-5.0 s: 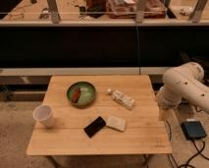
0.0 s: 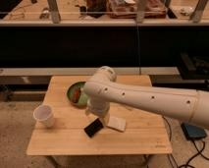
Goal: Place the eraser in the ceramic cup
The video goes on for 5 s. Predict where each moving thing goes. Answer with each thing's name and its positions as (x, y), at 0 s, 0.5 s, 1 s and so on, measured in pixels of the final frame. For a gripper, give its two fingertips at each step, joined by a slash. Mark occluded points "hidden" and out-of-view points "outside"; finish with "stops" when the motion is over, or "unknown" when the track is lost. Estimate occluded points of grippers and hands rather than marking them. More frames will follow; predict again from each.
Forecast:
robot's right gripper: (105, 124)/(87, 113) (100, 124)/(82, 113) (114, 123)/(98, 111) (119, 125)/(104, 112) (105, 124)/(91, 113) (101, 126)/(87, 114) (103, 129)/(90, 117) (103, 129)/(89, 118) (103, 131)/(89, 120) (102, 132)/(89, 121) (99, 130)/(92, 124)

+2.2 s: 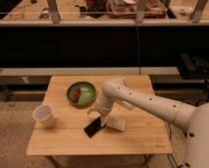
black eraser: (95, 127) (95, 127) (95, 127) (95, 127) (95, 127) (95, 127) (98, 129) (98, 128) (97, 124) (92, 113) (80, 102)
robot's right gripper: (101, 124)/(87, 113) (102, 127)/(88, 115) (103, 129)/(89, 117) (103, 130)/(89, 119) (102, 131)/(89, 120) (101, 132)/(89, 121) (97, 128)/(94, 125) (95, 126)/(94, 126) (93, 122)/(92, 121) (93, 115)/(87, 112) (78, 104)/(72, 101)

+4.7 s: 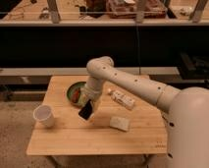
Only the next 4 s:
black eraser: (89, 109) (74, 98) (61, 92) (53, 96) (47, 100) (44, 105) (43, 106) (43, 104) (53, 103)
robot's right gripper: (89, 109)/(83, 105) (72, 100)/(67, 96) (61, 88)/(59, 86) (50, 94)/(49, 93) (45, 99)/(44, 99) (46, 106)/(38, 102) (47, 107)/(36, 102) (50, 108)/(36, 101) (51, 108)/(37, 101)

